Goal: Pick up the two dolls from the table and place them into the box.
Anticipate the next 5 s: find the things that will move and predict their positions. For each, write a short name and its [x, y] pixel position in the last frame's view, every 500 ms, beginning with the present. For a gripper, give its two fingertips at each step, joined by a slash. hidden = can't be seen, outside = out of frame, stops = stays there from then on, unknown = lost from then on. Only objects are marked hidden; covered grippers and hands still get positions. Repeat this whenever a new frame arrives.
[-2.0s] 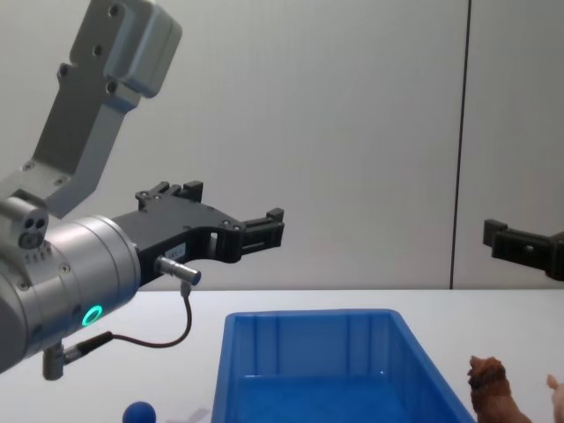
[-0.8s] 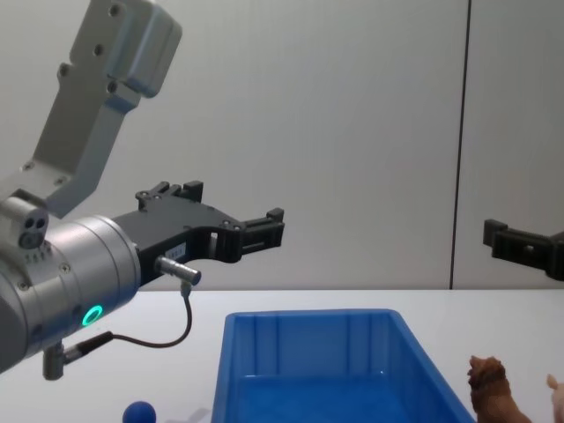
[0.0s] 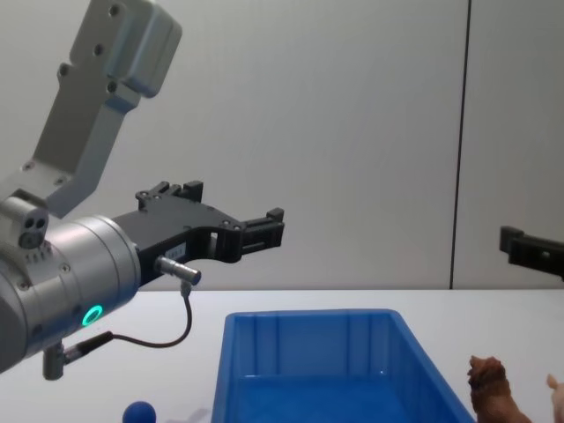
pink toy pig: [559, 402] [559, 402] [559, 402] [559, 402] [559, 402] [557, 398] [552, 372] [516, 329] [412, 382] [362, 410] [356, 415]
right gripper: [507, 240]/[562, 220] [543, 295]/[562, 274] [548, 341]/[562, 319] [553, 386]/[562, 365] [557, 421]/[562, 401] outside [556, 404]/[562, 395] [503, 340]/[538, 330] [405, 321]/[445, 308] [346, 317]/[404, 299] [366, 315]/[438, 295]

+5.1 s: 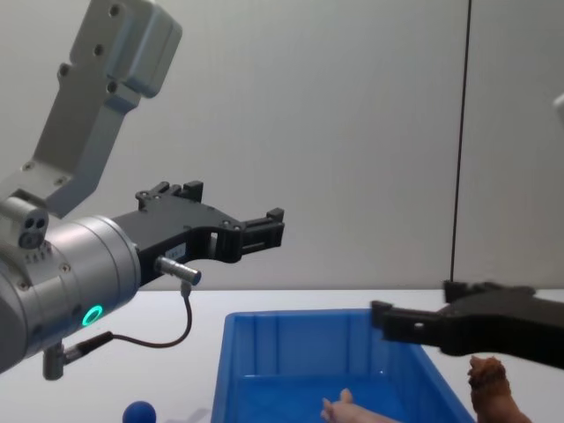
pink toy pig: [356, 415] [356, 415] [356, 415] [356, 415] [356, 415] [356, 415] [356, 415] [350, 416] [324, 418] stops
brown toy lion: [495, 397] [495, 397] [495, 397] [495, 397] [499, 397] [512, 388] [490, 337] [411, 302] [348, 386] [336, 384] [336, 384]
right gripper: [377, 314]/[450, 293] [461, 323]/[538, 298] [498, 385]/[562, 361] [513, 406]/[562, 396] [524, 421]/[561, 421] [518, 417]/[547, 415] [491, 379]/[519, 371] [413, 321]/[444, 310] [362, 314]/[409, 295] [370, 316]/[442, 289] [438, 312]/[518, 288]

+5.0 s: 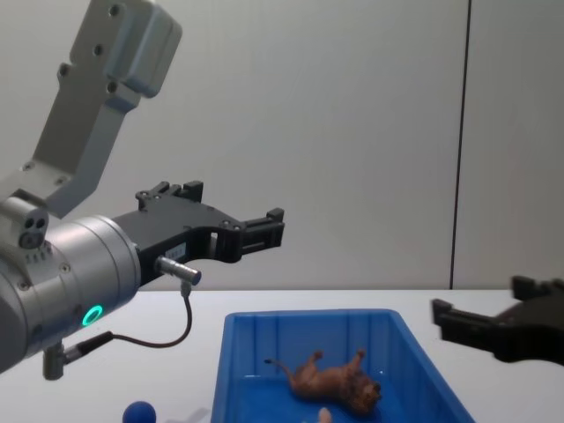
blue rounded toy figure: [139, 416] [139, 416] [139, 416] hidden hidden hidden hidden [133, 414] [137, 353] [178, 282] [238, 315]
left gripper: [196, 190]/[277, 221] [196, 192]/[277, 223] [161, 223]/[241, 252] [137, 282]/[216, 305] [112, 341]/[192, 358] [87, 400]/[167, 411] [104, 401]/[163, 408] [121, 402]/[159, 405] [125, 330]/[161, 334] [165, 259]/[199, 262] [236, 212]/[279, 219]
right gripper: [438, 312]/[518, 288] [504, 317]/[562, 294] [524, 321]/[562, 298] [527, 321]/[562, 298] [530, 321]/[562, 298] stops

